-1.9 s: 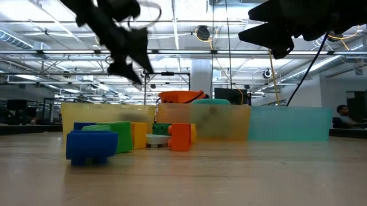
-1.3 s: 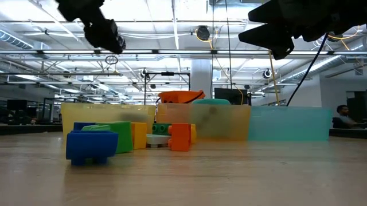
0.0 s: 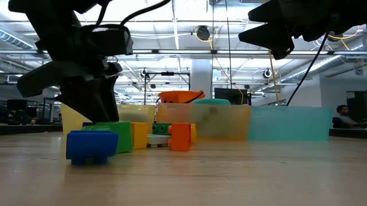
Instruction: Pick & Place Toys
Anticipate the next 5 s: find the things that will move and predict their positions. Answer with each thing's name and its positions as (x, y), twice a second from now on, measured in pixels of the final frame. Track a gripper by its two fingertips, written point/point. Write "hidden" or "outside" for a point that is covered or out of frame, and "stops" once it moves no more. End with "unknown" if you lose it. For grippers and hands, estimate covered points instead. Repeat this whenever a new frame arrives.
light blue toy block: (95, 134) (100, 134) (100, 131) (88, 119) (82, 120) (82, 120) (82, 121) (84, 116) (101, 84) (112, 62) hidden
dark blue cylindrical block: (92, 147) (92, 147) (92, 147) (89, 148) (84, 148) stops
robot's left gripper: (113, 125)/(105, 131) (112, 125)/(109, 129) (114, 127)/(114, 127) (107, 118)/(107, 118) (100, 85)/(101, 85) (76, 97)/(91, 95) (82, 118)/(99, 116) (78, 119)/(85, 118) (100, 66)/(107, 60) (102, 79)/(109, 79) (105, 105)/(114, 105)

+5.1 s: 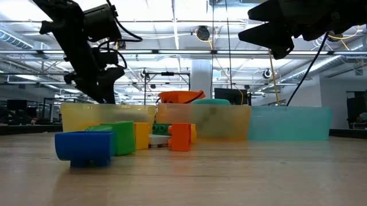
light green rounded block: (111, 138) (111, 138) (111, 138) (111, 138) (111, 138) (87, 138) stops
light orange brick: (135, 136) (135, 136) (135, 136) (135, 136) (135, 136) (131, 136) (129, 132) (129, 102) (117, 64) (95, 80) (92, 95)
white flat brick: (157, 141) (157, 141) (157, 141) (157, 141) (157, 141) (155, 123) (154, 125) (153, 127) stops
robot's left gripper: (104, 104)/(114, 105) (121, 87)/(133, 81) (143, 43)/(141, 15) (146, 61)/(117, 31) (151, 101)/(139, 102) (138, 137)/(122, 146) (129, 143)/(121, 146) (136, 112)/(131, 111) (128, 61)/(127, 57) (99, 82)/(99, 82) (92, 108)/(91, 110)

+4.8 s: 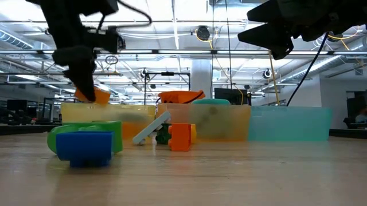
white flat brick: (152, 128) (152, 128) (152, 128) (152, 128) (152, 128) hidden hidden (64, 139) stops
dark green brick: (165, 134) (165, 134) (165, 134) (165, 134) (167, 134) (170, 134) (163, 135) (153, 136) stops
yellow rounded block: (186, 134) (186, 134) (186, 134) (186, 134) (188, 134) (189, 134) (192, 134) (198, 134) (229, 136) (248, 137) (248, 137)
robot's left gripper: (95, 99)/(95, 100) (93, 107)/(90, 111) (114, 76)/(114, 70) (113, 79)/(113, 70) (113, 82)/(115, 73) (113, 82)/(115, 73) (113, 82)/(115, 73) stops
robot's right gripper: (246, 19)/(239, 36) (246, 19)/(239, 36) (245, 20)/(239, 37) (190, 51)/(190, 57) (168, 107)/(168, 107) (174, 98)/(174, 98) (182, 124)/(182, 124) (191, 102)/(191, 102) (221, 116)/(221, 116) (253, 93)/(252, 94) (243, 112)/(243, 114)

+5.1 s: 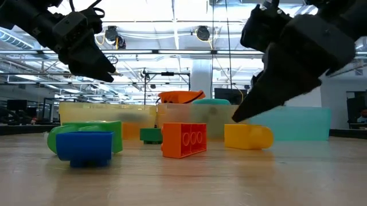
yellow rounded block: (248, 137) (255, 137) (265, 138) (275, 138) (271, 137) (234, 80) (209, 51) (196, 46) (183, 42) (146, 44) (126, 79)
robot's left gripper: (114, 80)/(116, 70) (115, 79)/(117, 68) (116, 79)/(118, 68) (116, 79)/(118, 68) (118, 76)/(123, 60) (137, 69)/(145, 44) (190, 54)/(200, 21) (201, 55)/(213, 24) (205, 52)/(210, 39) (152, 42)/(156, 35) (127, 79)/(132, 75)
robot's right gripper: (238, 109)/(237, 114) (251, 120)/(245, 121) (271, 105)/(262, 109) (270, 136)/(265, 135) (267, 133)/(264, 132) (233, 82)/(232, 80) (210, 53)/(211, 51) (204, 44)/(205, 42) (205, 49)/(207, 47) (242, 16)/(242, 25) (253, 23)/(252, 34)

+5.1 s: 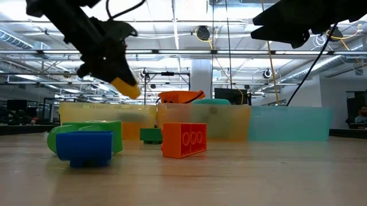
red-orange brick: (184, 140) (184, 140) (184, 140) (184, 140) (184, 140) (188, 140) (189, 140) (188, 139) (192, 98) (195, 46) (190, 42)
yellow rounded block: (124, 86) (132, 104) (141, 118) (143, 121) stops
robot's left gripper: (128, 87)/(134, 84) (136, 105)/(143, 101) (134, 106)/(145, 100) (135, 65)/(143, 50) (133, 63)/(141, 49) (134, 67)/(142, 55) (135, 66)/(143, 53) (135, 66)/(143, 53) (140, 60)/(149, 45) (178, 38)/(177, 14) (181, 47)/(181, 28)
robot's right gripper: (253, 23)/(252, 35) (254, 23)/(252, 34) (254, 23)/(252, 34) (247, 25)/(246, 37) (205, 73)/(193, 83) (206, 122)/(192, 121) (205, 125)/(197, 125) (205, 126)/(200, 126) (211, 83)/(209, 83) (212, 58)/(212, 59) (200, 40)/(200, 41)

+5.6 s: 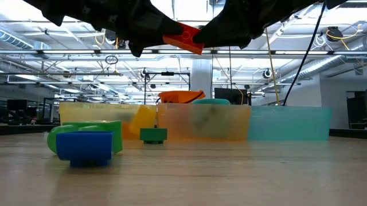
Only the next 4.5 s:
dark green brick: (153, 136) (153, 136) (153, 136) (153, 136) (153, 136) (155, 136) (167, 135) (178, 135) (195, 133) (199, 133)
red-orange brick: (185, 38) (122, 54) (95, 97) (76, 118) stops
robot's left gripper: (182, 39)/(182, 33) (125, 51)/(127, 48) (94, 92)/(97, 91) (95, 95)/(103, 91) (114, 76)/(120, 69) (115, 74)/(121, 68) stops
robot's right gripper: (199, 39)/(200, 42) (214, 19)/(216, 31) (217, 30)/(218, 41) (214, 18)/(215, 32) outside (159, 95)/(160, 95) (159, 107)/(159, 107) (160, 126)/(160, 126) (190, 98)/(190, 98) (200, 93)/(198, 90)

